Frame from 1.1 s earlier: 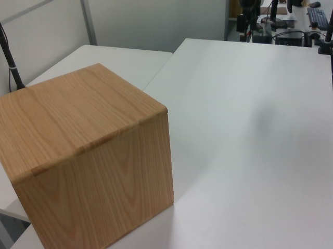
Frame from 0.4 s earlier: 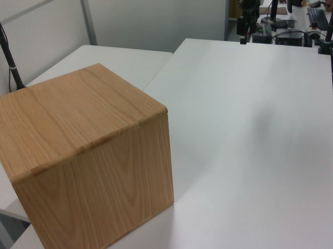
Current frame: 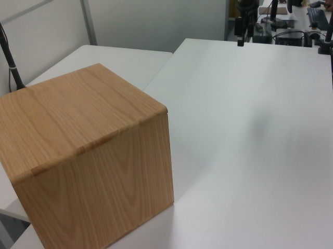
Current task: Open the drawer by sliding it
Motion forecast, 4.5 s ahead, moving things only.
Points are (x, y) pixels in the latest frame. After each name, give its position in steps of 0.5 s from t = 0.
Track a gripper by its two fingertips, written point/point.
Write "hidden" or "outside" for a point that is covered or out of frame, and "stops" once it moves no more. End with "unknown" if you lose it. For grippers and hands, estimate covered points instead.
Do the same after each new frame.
wooden drawer: hidden hidden hidden hidden hidden hidden (124, 116) (161, 100) (174, 96) (174, 95)
gripper: (249, 38)/(240, 46) (227, 54)/(215, 54) (195, 65)/(180, 59) (162, 93)/(149, 88) (147, 101)/(137, 97) (139, 104)/(135, 102) (155, 97)/(151, 96) (192, 82)/(189, 81) (205, 75)/(200, 74) (224, 54)/(208, 55)

